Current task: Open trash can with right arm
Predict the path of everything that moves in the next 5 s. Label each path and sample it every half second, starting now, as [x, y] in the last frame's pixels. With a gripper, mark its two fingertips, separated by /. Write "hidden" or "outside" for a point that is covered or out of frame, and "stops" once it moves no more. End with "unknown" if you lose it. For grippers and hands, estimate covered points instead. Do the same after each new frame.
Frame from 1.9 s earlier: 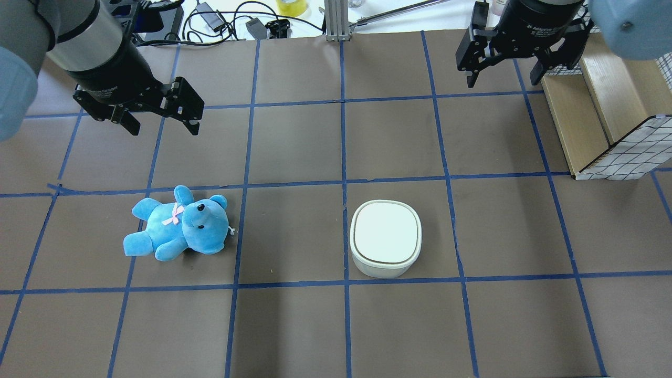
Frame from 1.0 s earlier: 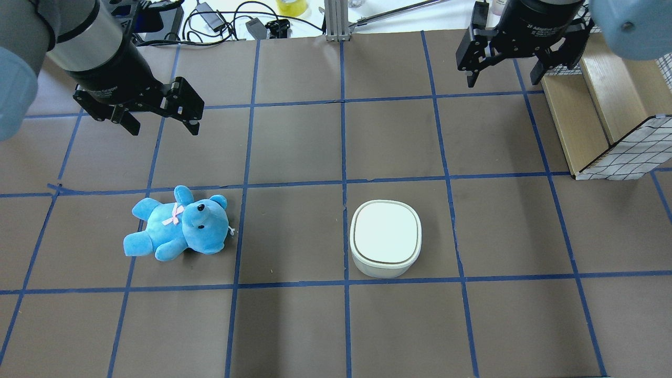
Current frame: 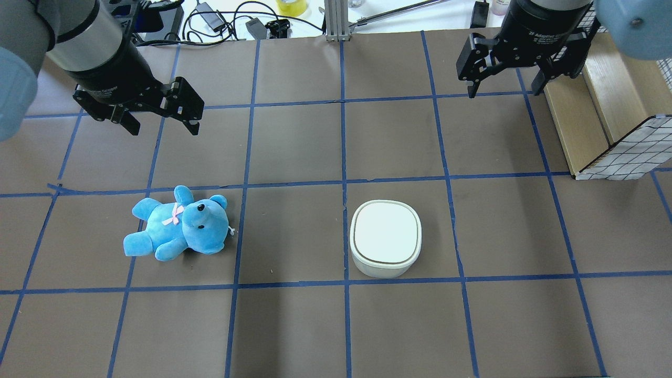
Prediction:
white trash can lid: [385, 232] [385, 232] [385, 232] [385, 232] [385, 232] [385, 232] [385, 232] [385, 232] [377, 226] [371, 221] [371, 220]
right gripper: [471, 96]/[536, 93] [442, 112]/[501, 115] [413, 132]/[466, 139] [404, 193]/[419, 195] [396, 228]/[399, 228] [392, 236]/[395, 236] [394, 237]/[397, 237] [394, 237]/[397, 237] [394, 216]/[398, 216] [399, 177]/[421, 179] [408, 141]/[465, 141]

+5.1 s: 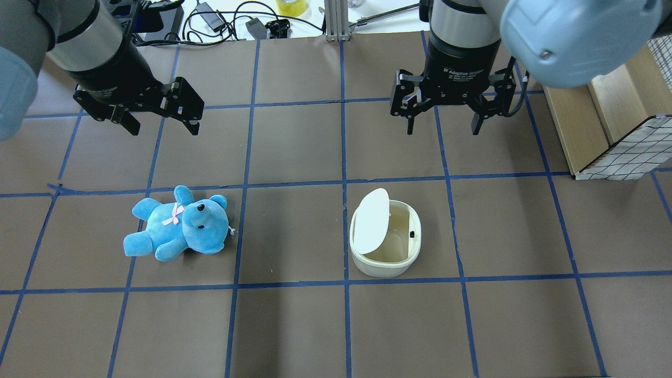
right gripper: [410, 133]/[475, 133] [447, 117]/[511, 115] [461, 102]/[526, 100] [468, 94]/[532, 93] [474, 94]/[538, 94] [480, 85]/[544, 85] [485, 76]/[549, 75] [483, 77]/[547, 77] [468, 93]/[531, 97] [475, 101]/[540, 102] [475, 103]/[541, 104]

